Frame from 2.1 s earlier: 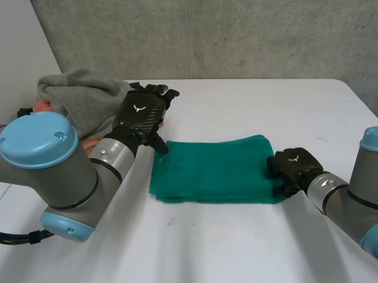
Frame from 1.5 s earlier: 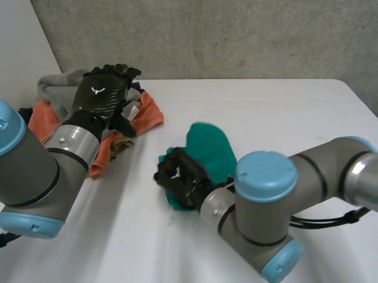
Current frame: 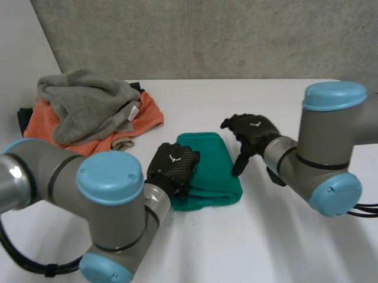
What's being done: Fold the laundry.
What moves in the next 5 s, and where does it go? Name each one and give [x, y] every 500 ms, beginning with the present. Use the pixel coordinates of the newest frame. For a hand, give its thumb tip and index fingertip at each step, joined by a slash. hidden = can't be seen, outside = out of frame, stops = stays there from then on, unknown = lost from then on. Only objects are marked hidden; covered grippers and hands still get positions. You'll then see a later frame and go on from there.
green towel: [204, 172] [202, 173] [199, 173] [197, 173] [197, 173] [197, 173] [248, 144] [320, 120] [358, 118] [358, 121] [358, 121]
left robot hand: [182, 196]/[198, 156] [178, 181]/[195, 135] [175, 166]/[193, 114] [182, 161]/[209, 106] [188, 162]/[220, 106] [187, 163]/[220, 106] [187, 163]/[219, 106] [187, 164]/[219, 107] [187, 166]/[219, 109] [159, 141]/[182, 85] [92, 121]/[102, 78]
right robot hand: [236, 173]/[222, 126] [232, 177]/[216, 129] [229, 180]/[211, 132] [223, 196]/[204, 149] [224, 205]/[214, 158] [222, 200]/[220, 158] [267, 150]/[269, 125] outside outside outside [297, 114]/[280, 58]

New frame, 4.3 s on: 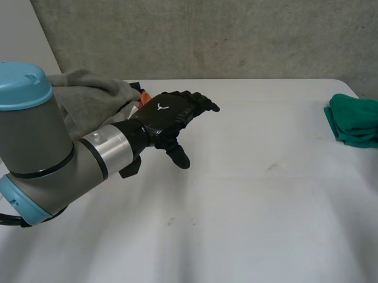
gray towel: [90, 106] [90, 106] [138, 128] [259, 183] [291, 197] [277, 184] [229, 154] [241, 182] [241, 182] [240, 180] [240, 178]
left robot hand: [186, 166]/[219, 110] [119, 102]/[128, 48] [108, 140]/[126, 98] [184, 163]/[216, 110] [176, 178]/[204, 123] [155, 165]/[177, 103] [123, 126]/[134, 54] [161, 186]/[180, 128] [181, 202]/[194, 158] [182, 203]/[194, 160] [183, 205]/[194, 163]
right robot hand: outside outside [302, 118]/[287, 63] [317, 129]/[305, 74] [302, 170]/[281, 126] [271, 162]/[257, 139] [260, 93]/[247, 67] [278, 144]/[258, 86] [253, 206]/[238, 169] [252, 197]/[241, 167] [251, 188]/[244, 165]

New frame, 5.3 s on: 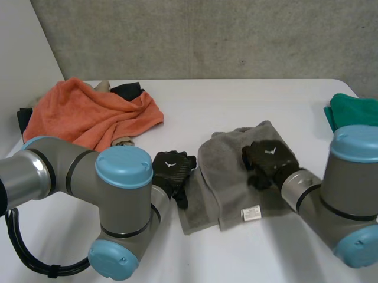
gray towel: [239, 177] [240, 171] [243, 161] [249, 136] [242, 66] [238, 116] [234, 156] [234, 155] [233, 154] [229, 154] [227, 157]
left robot hand: [184, 206]/[194, 164] [194, 212]/[205, 172] [198, 204]/[209, 170] [173, 140]/[180, 121] [127, 29]/[130, 12] [131, 96]/[135, 79] [133, 145]/[137, 129] [130, 130]/[134, 114] [131, 130]/[135, 115] [129, 143]/[134, 128] [125, 159]/[130, 145]
right robot hand: [251, 182]/[246, 164] [272, 147]/[269, 131] [294, 117]/[292, 101] [319, 99]/[316, 80] [354, 28]/[348, 10] [329, 108]/[316, 74] [314, 181]/[295, 136] [330, 214]/[312, 177] [322, 202]/[312, 176] [318, 186]/[315, 167] [324, 179]/[319, 162]

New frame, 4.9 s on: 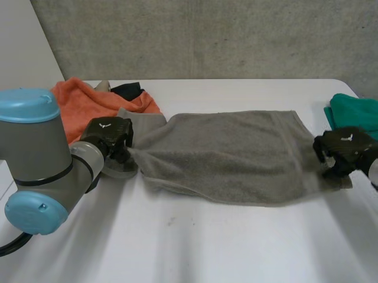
gray towel: [227, 157] [227, 158] [227, 158] [226, 154] [225, 138] [233, 82] [233, 64] [210, 166] [209, 166] [215, 161] [218, 167]
left robot hand: [125, 159]/[129, 145] [126, 158]/[130, 144] [126, 157]/[131, 143] [126, 157]/[131, 142] [125, 146]/[129, 131] [115, 88]/[119, 73] [112, 72]/[117, 53] [127, 195]/[141, 168] [126, 210]/[140, 182] [138, 188]/[150, 163] [136, 185]/[148, 162]
right robot hand: [325, 175]/[321, 159] [319, 194]/[309, 171] [313, 207]/[300, 178] [315, 188]/[308, 165] [323, 151]/[321, 138] [347, 88]/[343, 73] [355, 67]/[349, 50] [311, 180]/[302, 164] [310, 180]/[301, 165] [308, 184]/[299, 167] [317, 194]/[305, 176]

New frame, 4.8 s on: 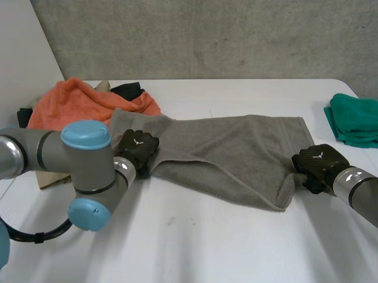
gray towel: [219, 158] [218, 181] [217, 203] [216, 97] [220, 109] [228, 204] [231, 187] [233, 177] [233, 174] [233, 173] [258, 175]
left robot hand: [145, 175]/[156, 151] [122, 201]/[136, 177] [99, 228]/[117, 204] [113, 64]/[119, 45] [118, 147]/[131, 126] [103, 254]/[124, 228] [124, 196]/[140, 162] [136, 170]/[153, 130] [133, 147]/[147, 104] [130, 148]/[142, 99] [127, 160]/[140, 107]
right robot hand: [307, 186]/[298, 169] [331, 206]/[315, 186] [354, 226]/[333, 203] [348, 53]/[340, 34] [337, 132]/[324, 112] [364, 234]/[342, 209] [341, 189]/[321, 158] [322, 166]/[303, 128] [317, 142]/[305, 101] [339, 167]/[324, 125] outside

